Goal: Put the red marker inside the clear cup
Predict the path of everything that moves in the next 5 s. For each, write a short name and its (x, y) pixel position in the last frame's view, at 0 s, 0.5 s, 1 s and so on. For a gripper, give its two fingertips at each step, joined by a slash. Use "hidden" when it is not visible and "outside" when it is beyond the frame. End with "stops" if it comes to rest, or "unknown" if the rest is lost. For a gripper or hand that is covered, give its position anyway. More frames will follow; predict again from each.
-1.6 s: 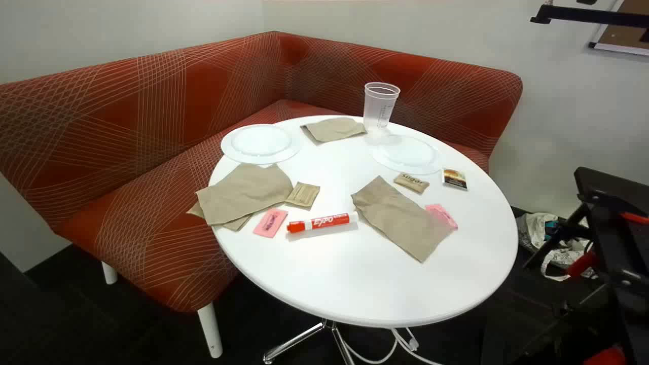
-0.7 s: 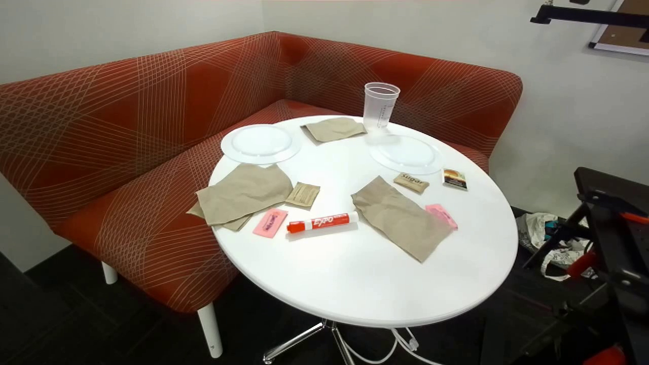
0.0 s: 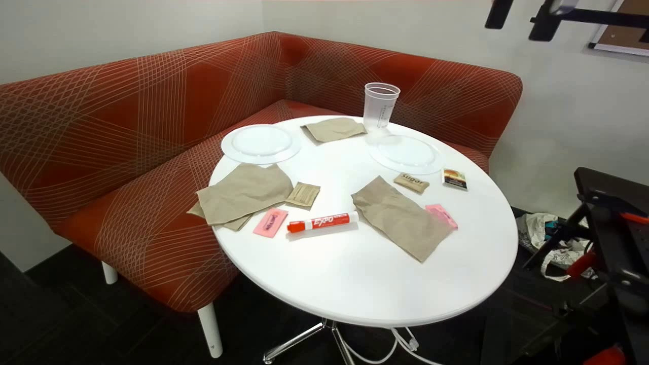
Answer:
red marker: (322, 222) (322, 222) (322, 222) (322, 222) (322, 222) (322, 220) (321, 219) (320, 215) (319, 181) (333, 90) (357, 25)
gripper: (491, 28)/(534, 39) (405, 75)/(436, 101) (359, 113)/(382, 141) (333, 150)/(353, 180) (319, 169)/(337, 200) (317, 191)/(334, 224) (317, 209)/(329, 232) (317, 218)/(320, 225) (313, 189)/(315, 197) (330, 80)/(331, 86) (352, 32)/(353, 36)

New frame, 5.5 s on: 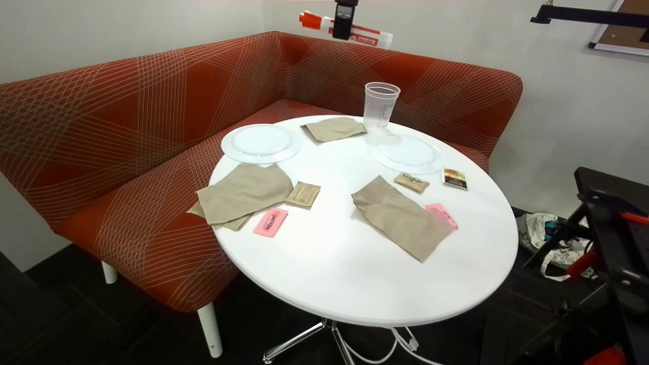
red marker: (346, 30) (348, 20) (350, 10) (353, 0) (365, 5) (377, 10) (388, 15) (391, 20) (393, 31) (393, 56) (391, 75)
gripper: (338, 32)/(337, 36) (308, 13)/(300, 16) outside outside (383, 7)/(372, 8) (395, 10)/(386, 10) (394, 12)/(385, 11) outside (401, 21)/(393, 20) (403, 36)/(395, 35) (404, 49)/(397, 48)

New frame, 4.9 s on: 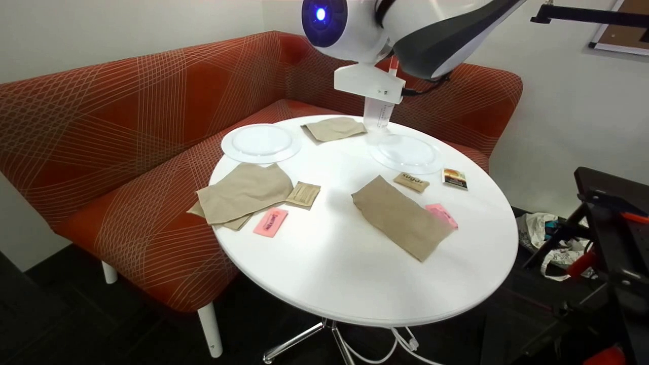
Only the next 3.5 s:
red marker: (391, 74) (391, 78) (388, 82) (386, 92) (386, 105) stops
gripper: (403, 48)/(395, 47) (408, 49)/(400, 47) (401, 50)/(394, 49) (397, 62)/(390, 61) (396, 76)/(387, 75) (401, 73)/(374, 69) (401, 50)/(369, 43) (403, 29)/(370, 21)

